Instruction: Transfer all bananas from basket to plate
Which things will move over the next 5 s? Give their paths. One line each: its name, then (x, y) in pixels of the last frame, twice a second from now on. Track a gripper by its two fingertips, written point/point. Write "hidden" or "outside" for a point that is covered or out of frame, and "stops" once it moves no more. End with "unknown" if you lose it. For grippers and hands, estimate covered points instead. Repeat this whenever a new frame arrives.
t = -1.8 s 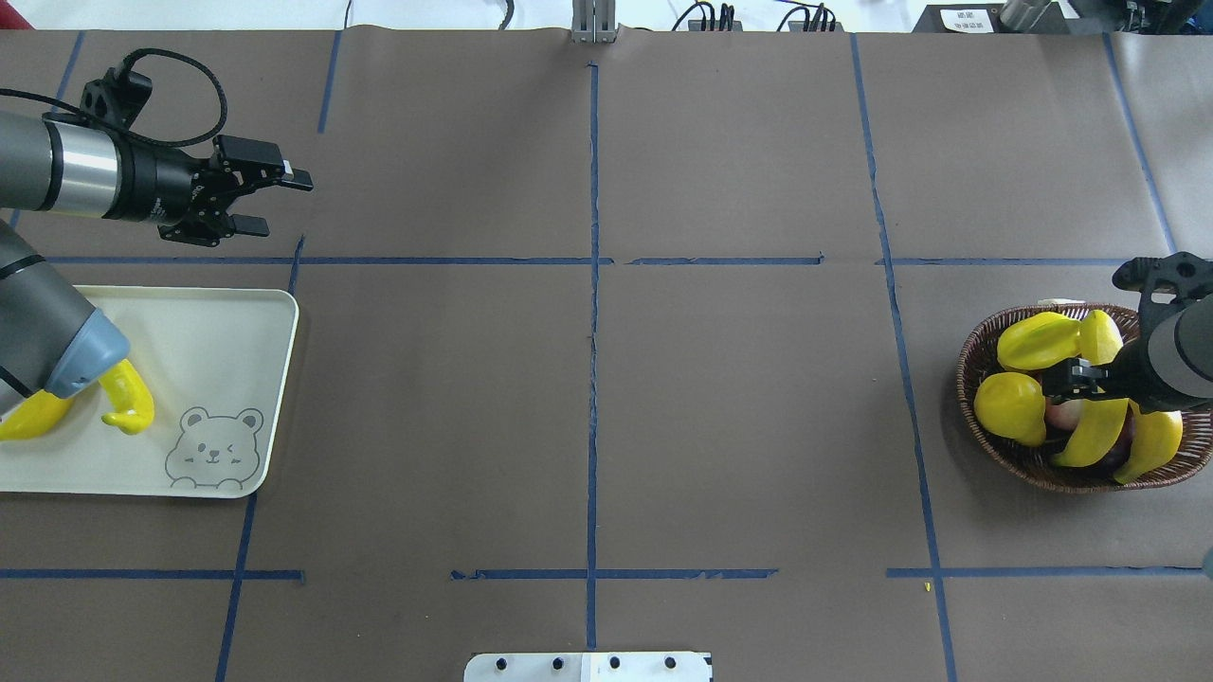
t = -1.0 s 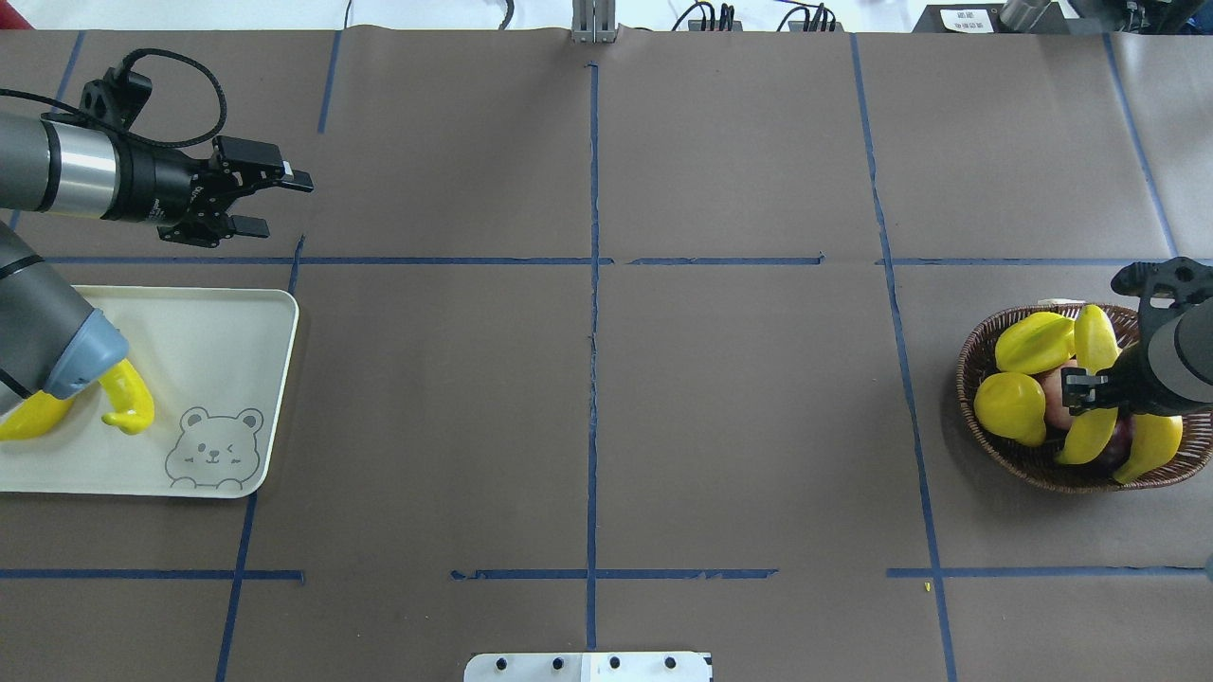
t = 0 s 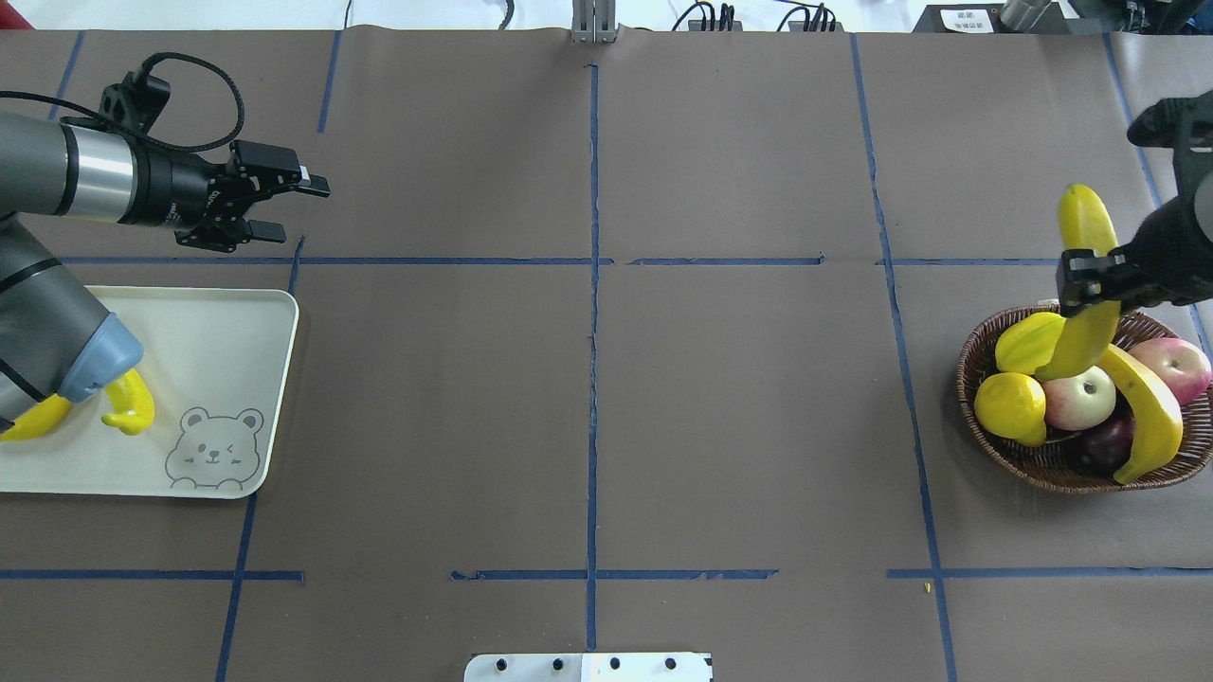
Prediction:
yellow banana: (1090, 284) (906, 276) (755, 328) (670, 354) (630, 367) (618, 377) (614, 383) (611, 386) (580, 379) (498, 365) (388, 373)
robot's left gripper: (289, 231)/(330, 189) (368, 221)/(406, 166) (466, 241)/(499, 175) (535, 280)/(571, 214) (571, 317)/(611, 252) (598, 349)/(638, 290) (602, 349)/(632, 307) (602, 347)/(617, 329) (582, 341)/(598, 324) (479, 325)/(499, 311) (324, 331)/(347, 322)
robot's right gripper: (1056, 306)/(1099, 307) (886, 292)/(926, 291) (723, 356)/(762, 356) (638, 387)/(677, 385) (611, 393)/(650, 391) (597, 400)/(636, 397) (594, 403)/(635, 399) (566, 401)/(653, 399) (571, 393)/(667, 393) (641, 368)/(735, 372) (701, 345)/(791, 353)

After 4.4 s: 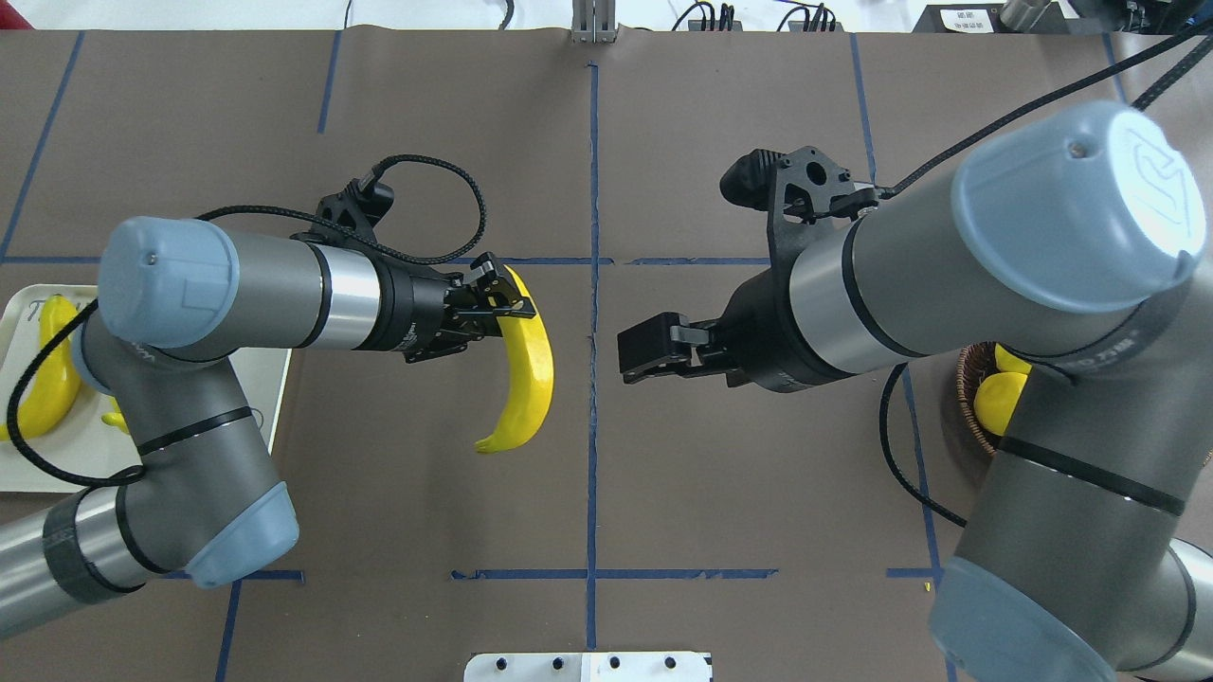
yellow banana: (523, 364) (413, 371) (303, 378) (205, 383) (162, 377) (147, 373) stops
robot's left gripper: (508, 325)/(527, 310) (362, 329)/(384, 319) (242, 342)/(266, 334) (204, 346)/(227, 338) (156, 341)/(179, 333) (124, 335)/(171, 322) (127, 328)/(199, 304) (179, 295)/(251, 264) (212, 284)/(283, 248) stops
robot's right gripper: (628, 371)/(722, 374) (689, 348)/(780, 356) (712, 335)/(801, 344) (712, 334)/(801, 343) (711, 334)/(800, 343) (714, 332)/(803, 342) (786, 350)/(873, 356) (929, 359)/(1015, 351) (1054, 373)/(1128, 368) (1145, 376)/outside (1154, 392)/outside

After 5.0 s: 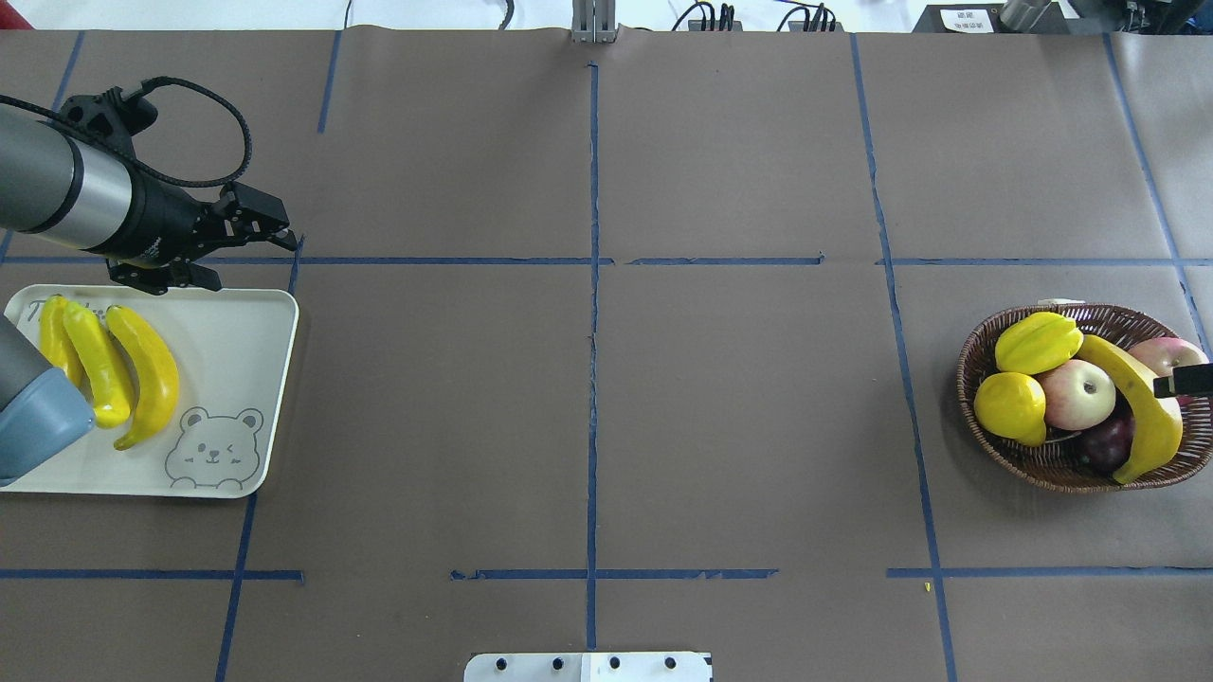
darker yellow banana: (1149, 407) (1149, 407) (1155, 397) (1175, 364) (1188, 328) (1045, 253) (898, 186) (707, 260) (642, 281) (615, 293) (607, 297)
robot's left gripper: (220, 280)/(291, 244) (221, 279)/(291, 243) (221, 279)/(291, 243) (221, 279)/(292, 243) (222, 278)/(293, 242) (232, 278)/(303, 242) (292, 283)/(362, 247) (393, 280)/(458, 238) (483, 272)/(538, 221) (532, 259)/(587, 204) (561, 284)/(615, 231)
robot's right gripper: (1155, 389)/outside (1136, 423)/(1205, 426) (1132, 431)/(1188, 434) (1152, 419)/(1180, 422) (1205, 364)/outside (1097, 244)/(1125, 251) (887, 213)/(919, 217) (692, 289)/(725, 293) (624, 317)/(659, 320) (597, 332)/(634, 334) (589, 335)/(626, 337)

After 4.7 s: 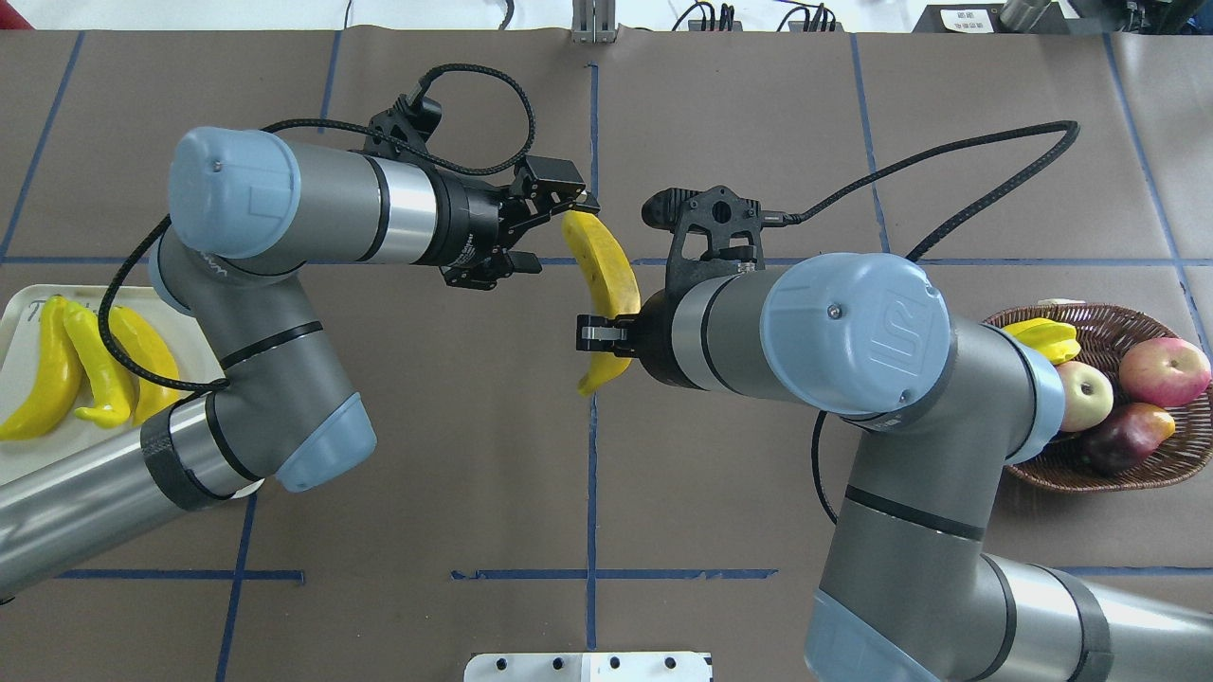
darker yellow banana: (608, 297) (606, 296) (604, 295) (601, 294) (562, 291) (464, 295) (324, 322) (234, 354) (221, 365) (231, 368) (231, 368)
robot's left gripper: (540, 262)/(593, 208) (571, 291)/(626, 239) (591, 286)/(623, 257) (592, 273)/(611, 256) (568, 266)/(586, 249) (466, 271)/(486, 257) (311, 301)/(334, 292) (228, 335)/(252, 328) (209, 342)/(241, 333) (156, 342)/(230, 323) (20, 274)/(102, 267)
robot's right gripper: (593, 335)/(630, 337) (588, 335)/(625, 337) (591, 335)/(628, 336) (578, 339)/(641, 342) (577, 343)/(668, 346) (610, 346)/(702, 349) (632, 346)/(723, 350) (641, 348)/(730, 351) (644, 346)/(733, 349) (680, 332)/(768, 336) (823, 296)/(907, 286)

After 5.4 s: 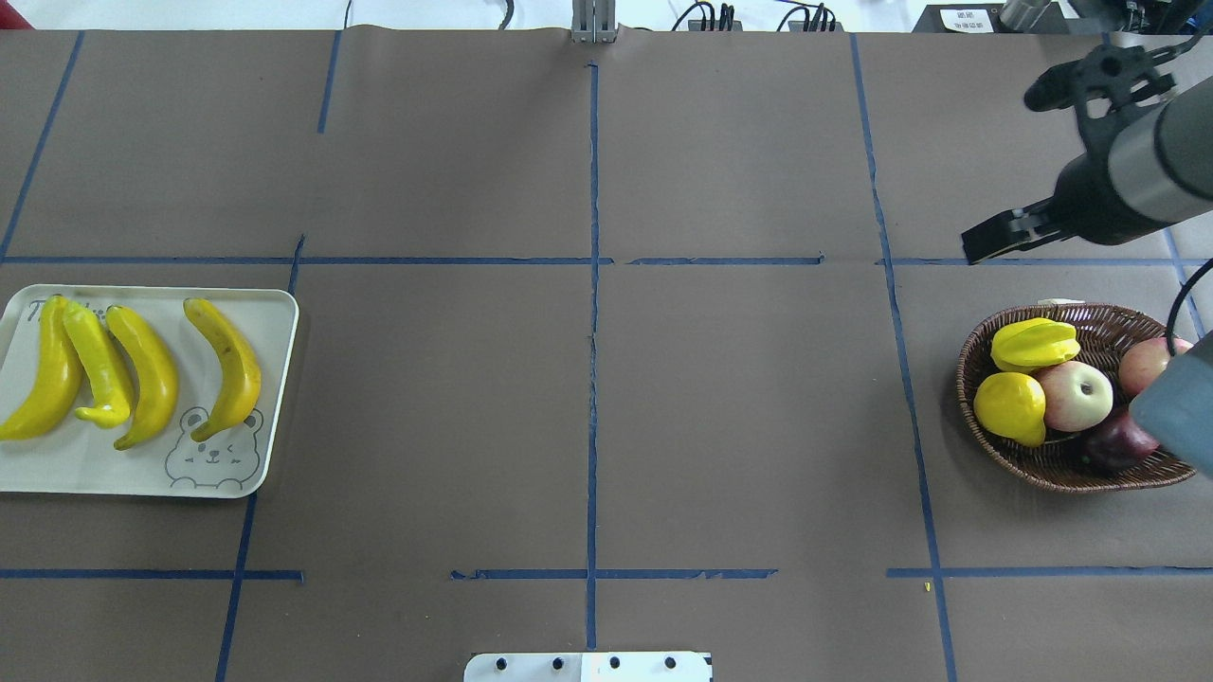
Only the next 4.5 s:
robot's right gripper: (962, 256)/(1046, 234) (1150, 218)/outside outside outside outside outside outside outside stops

